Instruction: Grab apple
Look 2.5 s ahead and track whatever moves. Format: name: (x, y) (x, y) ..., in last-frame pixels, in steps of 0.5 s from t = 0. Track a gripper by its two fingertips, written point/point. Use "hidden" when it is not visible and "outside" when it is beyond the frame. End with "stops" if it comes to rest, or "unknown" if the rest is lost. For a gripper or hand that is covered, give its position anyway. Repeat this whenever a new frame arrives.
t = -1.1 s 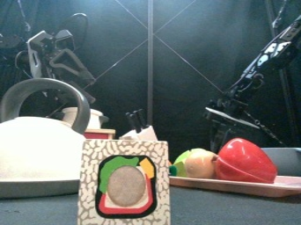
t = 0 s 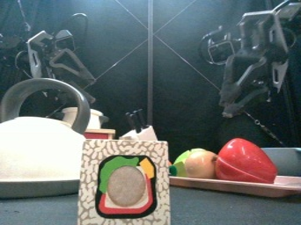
right gripper: (222, 110)/(226, 116) (258, 121)/(264, 123) (265, 153)/(273, 156) (239, 165)/(247, 167) (232, 174)/(240, 176) (228, 178)/(235, 180)

